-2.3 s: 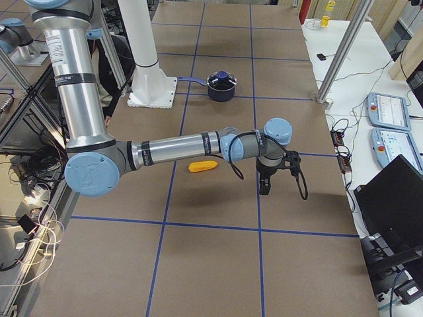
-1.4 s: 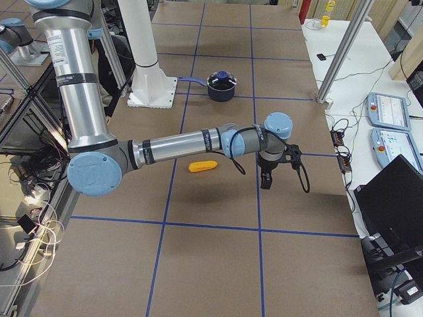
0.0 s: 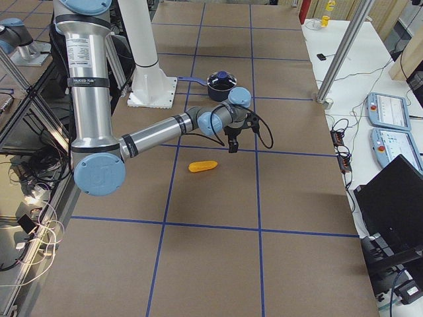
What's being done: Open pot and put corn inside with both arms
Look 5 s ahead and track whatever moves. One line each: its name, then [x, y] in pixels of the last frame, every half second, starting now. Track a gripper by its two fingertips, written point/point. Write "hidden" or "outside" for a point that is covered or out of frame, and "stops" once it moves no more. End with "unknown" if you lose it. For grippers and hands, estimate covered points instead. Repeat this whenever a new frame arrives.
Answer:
yellow corn cob: [203, 166] [203, 166] [203, 166] [203, 166] [203, 166] [204, 164] [205, 160] [223, 144] [232, 136] [236, 132] [238, 130]
robot's left gripper: outside outside outside outside outside outside outside [235, 4]/[237, 6] [231, 20]/[235, 23] [222, 34]/[226, 39] [219, 49]/[223, 54]
robot's right gripper: [227, 135]/[231, 151] [221, 143]/[224, 158] [212, 150]/[215, 165] [205, 155]/[209, 170] [203, 160]/[206, 172] [203, 163]/[204, 169] [205, 157]/[207, 163] [224, 140]/[226, 146] [234, 132]/[236, 138] [238, 128]/[240, 134] [238, 127]/[239, 133]

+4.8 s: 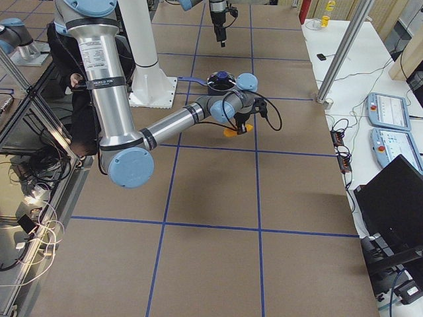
yellow corn cob: [238, 130] [238, 130] [238, 130] [238, 130] [238, 130] [238, 129] [238, 129] [240, 125] [242, 121] [242, 111] [240, 98]
glass lid with blue knob: [221, 80] [221, 80] [221, 80] [221, 80] [221, 80] [221, 80] [221, 80] [220, 76] [219, 72] [219, 65] [221, 56]
robot's left gripper: [219, 42]/[223, 47] [221, 56]/[225, 62] [224, 64]/[228, 71] [223, 68]/[227, 76] [220, 71]/[223, 79] [220, 73]/[222, 81] [220, 74]/[222, 81] [220, 74]/[222, 81] [219, 70]/[220, 76] [217, 61]/[218, 66] [219, 51]/[219, 56]
robot's right gripper: [238, 128]/[239, 133] [238, 127]/[239, 133] [238, 127]/[239, 133] [238, 127]/[239, 133] [238, 127]/[239, 133] [238, 127]/[239, 133] [238, 126]/[239, 132] [238, 126]/[240, 132] [240, 122]/[242, 127] [242, 109]/[243, 115] [242, 96]/[242, 101]

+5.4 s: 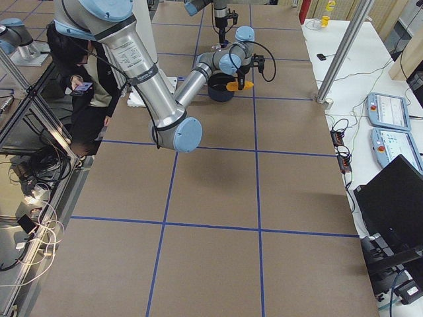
yellow corn cob: [239, 86] [235, 79] [230, 72] [225, 76] [222, 83] [220, 88] [220, 88] [220, 88] hidden hidden hidden
glass lid with blue knob: [222, 48] hidden hidden hidden hidden [222, 39] [222, 40] [222, 41] stops
robot's left gripper: [223, 44]/[222, 48] [224, 39]/[223, 43] [223, 36]/[222, 40] [224, 33]/[222, 37] [223, 33]/[222, 37] [222, 33]/[220, 37] [222, 35]/[220, 39] stops
robot's right gripper: [240, 85]/[240, 90] [234, 74]/[234, 79] [231, 72]/[231, 76] [224, 76]/[224, 80] [224, 78]/[224, 83] [234, 72]/[234, 83] [247, 79]/[249, 91] [257, 89]/[260, 103] [261, 94]/[265, 109] stops

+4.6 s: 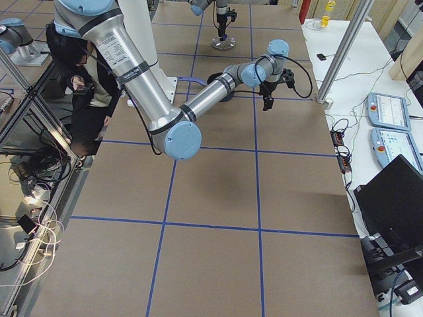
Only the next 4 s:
robot's left gripper: [223, 37]/[221, 41] [223, 37]/[221, 42] [226, 33]/[224, 38] [233, 11]/[230, 16] outside outside outside stops
robot's right gripper: [261, 96]/[265, 110] [261, 96]/[265, 110] [263, 99]/[267, 113] [270, 112]/[275, 127] [271, 133]/[276, 150] [264, 166]/[268, 186] [259, 178]/[262, 199] stops

